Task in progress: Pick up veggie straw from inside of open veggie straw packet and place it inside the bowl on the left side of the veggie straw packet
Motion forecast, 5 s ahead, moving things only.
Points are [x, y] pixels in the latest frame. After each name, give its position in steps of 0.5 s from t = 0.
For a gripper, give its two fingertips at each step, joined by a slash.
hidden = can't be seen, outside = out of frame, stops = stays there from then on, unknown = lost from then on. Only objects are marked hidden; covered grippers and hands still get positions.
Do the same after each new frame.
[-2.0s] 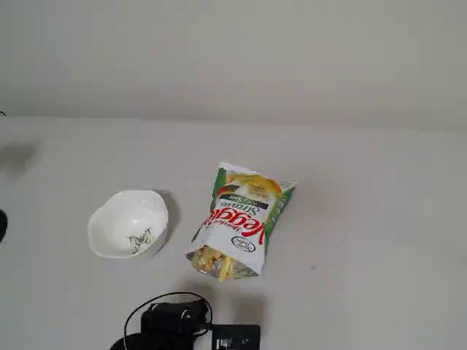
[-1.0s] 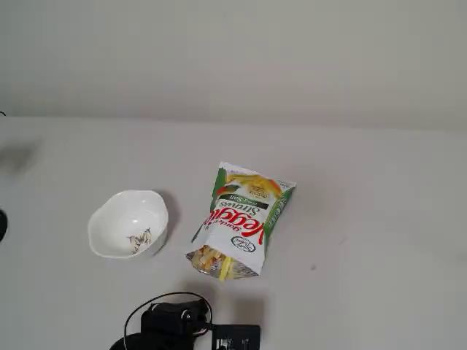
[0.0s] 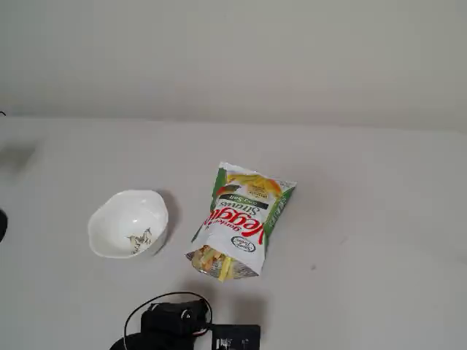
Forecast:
yellow veggie straw: [226, 266] [226, 266] [226, 266] [226, 266] [226, 266] hidden hidden [206, 265] [168, 263] [141, 234] [131, 224]
black robot gripper: [203, 303]/[203, 310] [194, 299]/[200, 305] [199, 281]/[207, 283] [192, 271]/[209, 272] [214, 268]/[231, 271] [221, 263]/[236, 267] [223, 264]/[231, 267] [200, 271]/[209, 272] [162, 273]/[171, 274] [134, 243]/[144, 245] [117, 225]/[131, 229]

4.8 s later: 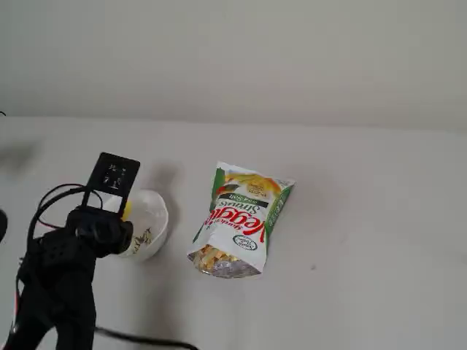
yellow veggie straw: [124, 217] [141, 233] stops
black robot gripper: [118, 225]/[128, 227] [116, 227]/[136, 233] [139, 252]/[152, 259] [163, 278]/[169, 285] [176, 292]/[180, 299] [183, 299]/[186, 305] [189, 305]/[192, 312] stops

